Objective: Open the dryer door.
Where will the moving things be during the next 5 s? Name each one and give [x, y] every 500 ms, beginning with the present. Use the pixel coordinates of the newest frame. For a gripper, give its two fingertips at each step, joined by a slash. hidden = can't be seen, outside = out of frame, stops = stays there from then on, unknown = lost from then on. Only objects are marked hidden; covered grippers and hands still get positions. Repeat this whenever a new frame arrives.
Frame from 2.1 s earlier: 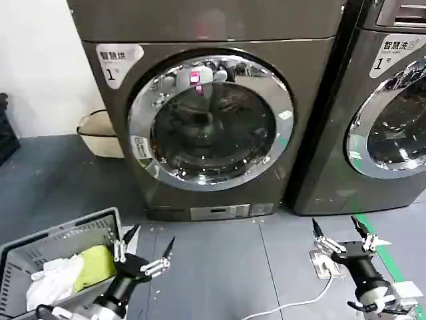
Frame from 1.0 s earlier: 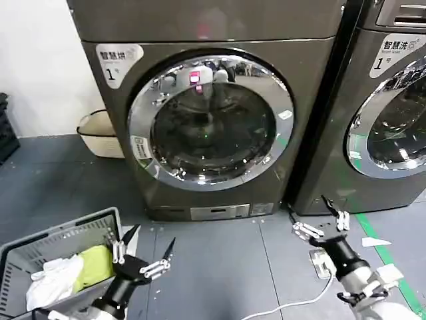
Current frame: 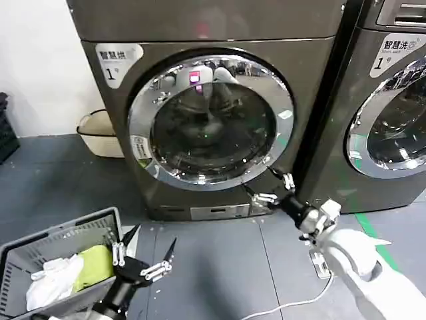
round glass dryer door with chrome rim: [211, 123] [211, 123] [211, 123] [211, 123] [211, 123] [211, 123] [211, 123] [211, 123] [210, 124] [209, 126] [207, 131]
left gripper: [140, 224]/[176, 237] [140, 224]/[177, 238] [140, 224]/[177, 237] [139, 224]/[177, 237] [140, 225]/[177, 238] [139, 224]/[176, 236] [138, 223]/[176, 235] [137, 223]/[175, 234] [135, 222]/[173, 234] [113, 223]/[153, 231] [86, 215]/[125, 220]
right gripper: [241, 183]/[267, 167] [221, 172]/[246, 154] [202, 166]/[225, 146] [185, 164]/[209, 144] [167, 163]/[192, 142] [151, 161]/[176, 141] [135, 159]/[161, 139] [121, 159]/[149, 139] [120, 164]/[148, 141] [119, 172]/[147, 146] [123, 188]/[149, 155]

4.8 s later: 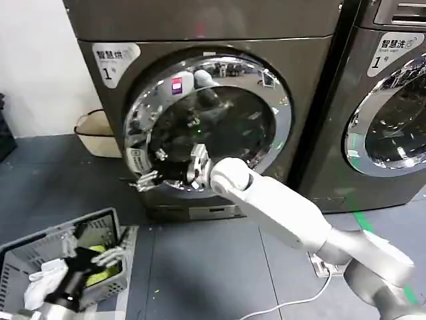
round glass dryer door with chrome rim: [207, 128] [208, 136] [209, 144] [215, 154] [218, 159] [222, 162] [239, 173] [288, 193] [334, 189] [370, 180] [369, 172]
left gripper: [87, 223]/[128, 227] [84, 202]/[121, 209] [82, 181]/[114, 190] [99, 166]/[130, 179] [137, 163]/[161, 183] [173, 162]/[193, 184] [207, 158]/[225, 185] [245, 158]/[263, 195] [275, 159]/[294, 194] [299, 158]/[318, 190] [307, 158]/[326, 189]
right gripper: [118, 179]/[146, 149] [130, 202]/[154, 164] [142, 226]/[162, 179] [169, 240]/[179, 192] [215, 227]/[221, 185] [270, 202]/[286, 170] [326, 198]/[350, 171] outside outside outside outside

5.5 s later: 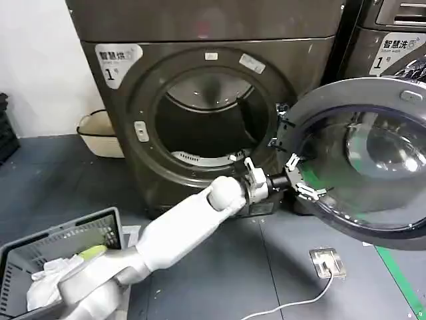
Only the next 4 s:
left gripper: [315, 157]/[334, 188] [312, 164]/[332, 195] [293, 168]/[314, 201] [224, 173]/[250, 204] [121, 191]/[149, 201] [66, 224]/[91, 217] [51, 238]/[76, 223] [46, 247]/[71, 227] [41, 256]/[67, 231]

